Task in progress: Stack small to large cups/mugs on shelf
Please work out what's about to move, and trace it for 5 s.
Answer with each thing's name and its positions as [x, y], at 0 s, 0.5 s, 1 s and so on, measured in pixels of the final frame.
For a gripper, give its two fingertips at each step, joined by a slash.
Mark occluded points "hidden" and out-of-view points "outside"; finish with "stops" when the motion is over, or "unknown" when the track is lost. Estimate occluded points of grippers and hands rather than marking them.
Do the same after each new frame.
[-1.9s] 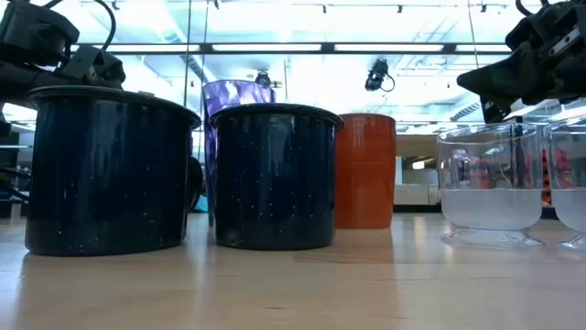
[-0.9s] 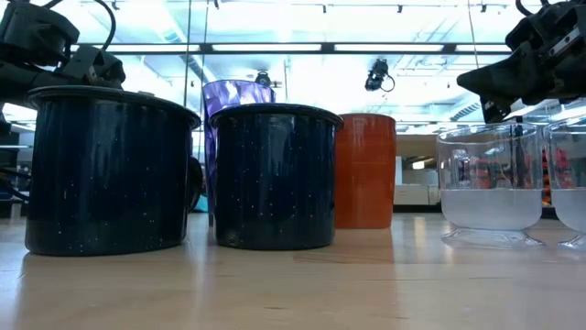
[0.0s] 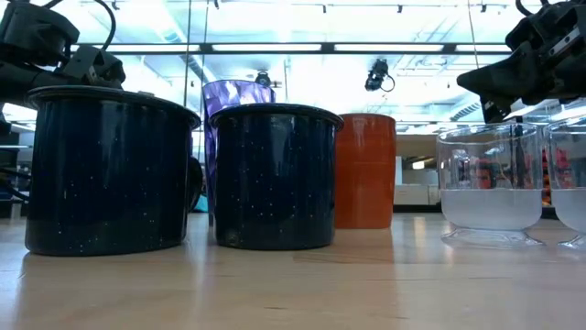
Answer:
robot's left gripper: [164, 123]/[163, 122] [164, 123]/[163, 122] [164, 123]/[163, 122] [164, 123]/[163, 122] [164, 123]/[163, 122] [166, 116]/[165, 114] [165, 120]/[164, 119] [164, 123]/[163, 122] [164, 125]/[163, 124] [161, 137]/[162, 135] [162, 139]/[162, 134]
robot's right gripper: [456, 84]/[455, 85] [456, 84]/[455, 85] [454, 74]/[453, 74] [448, 40]/[448, 41] [453, 21]/[453, 22] [434, 35]/[434, 36] [383, 44]/[383, 45] [340, 49]/[340, 50] [317, 46]/[318, 47] [317, 53]/[317, 54] [310, 44]/[316, 51]

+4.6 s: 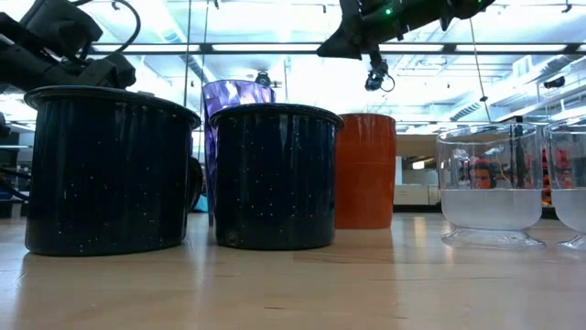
robot's right gripper: [316, 54]/[318, 55] [306, 44]/[312, 51] [282, 51]/[289, 58] [271, 54]/[278, 63] [256, 67]/[261, 78] [240, 86]/[245, 94] [232, 100]/[238, 109] [233, 112]/[239, 121] [235, 125]/[240, 132] [236, 126]/[239, 132] [239, 129]/[239, 130]

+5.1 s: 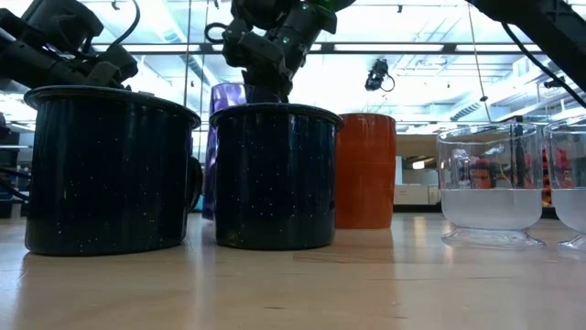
purple faceted tumbler: [238, 151] [241, 149] [249, 145] [262, 125] [277, 103] [288, 88] [306, 76] [324, 63] [331, 69] [336, 80] [336, 82]
robot's right gripper: [239, 129]/[240, 130] [245, 127]/[245, 127] [255, 125]/[255, 125] [261, 106]/[262, 106] [276, 95]/[276, 95] [286, 81]/[286, 82] [308, 53]/[308, 53] [332, 48]/[333, 48] [342, 77]/[342, 77] stops

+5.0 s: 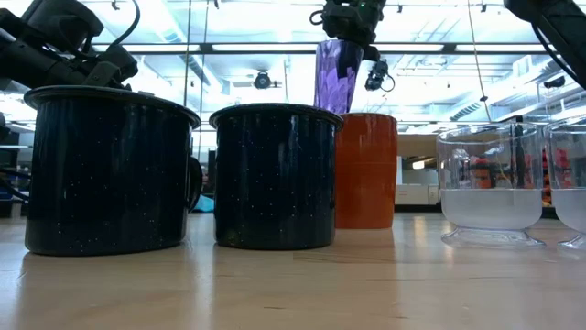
purple faceted tumbler: [336, 82] [335, 83] [331, 88] [331, 90] [327, 90] [320, 91] [318, 91] [316, 91] stops
robot's right gripper: [341, 75]/[341, 76] [339, 79]/[340, 80] [336, 80]/[338, 83] [327, 78]/[330, 80] [319, 75]/[322, 77] [314, 80]/[317, 82] [311, 78]/[315, 81] [308, 76]/[311, 79] [308, 75]/[311, 78] stops

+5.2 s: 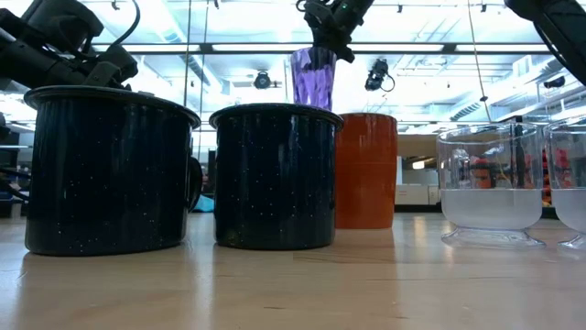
robot's left gripper: [165, 133]/[166, 129] [165, 133]/[166, 129] [168, 128]/[169, 123] [175, 20]/[174, 10] [182, 38]/[181, 31] [184, 66]/[183, 63] stops
robot's right gripper: [307, 68]/[310, 71] [310, 65]/[313, 68] [320, 25]/[325, 33] outside outside outside/[331, 12] [340, 27]/[342, 40] [350, 74]/[351, 84] [359, 114]/[358, 120] [353, 112]/[352, 119] [367, 143]/[364, 146]

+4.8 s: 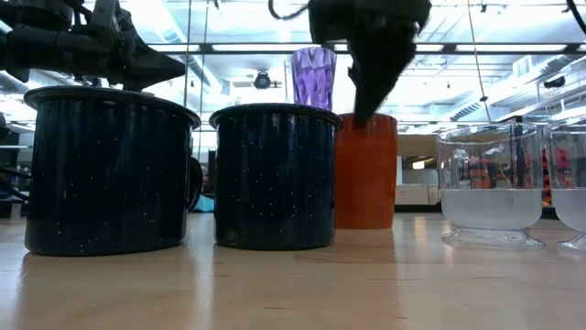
orange ceramic mug: [360, 171] [361, 171] [367, 160] [376, 143] [383, 123] [382, 94] [375, 81] [369, 91] [373, 97] [375, 101] [374, 102]
robot's right gripper: [360, 127]/[359, 132] [368, 153]/[365, 154] [364, 158]/[364, 158] [375, 144]/[375, 145] [388, 100]/[387, 101] [379, 58]/[379, 59] [367, 68]/[367, 69] [357, 77]/[357, 78] [363, 89]/[364, 90] stops

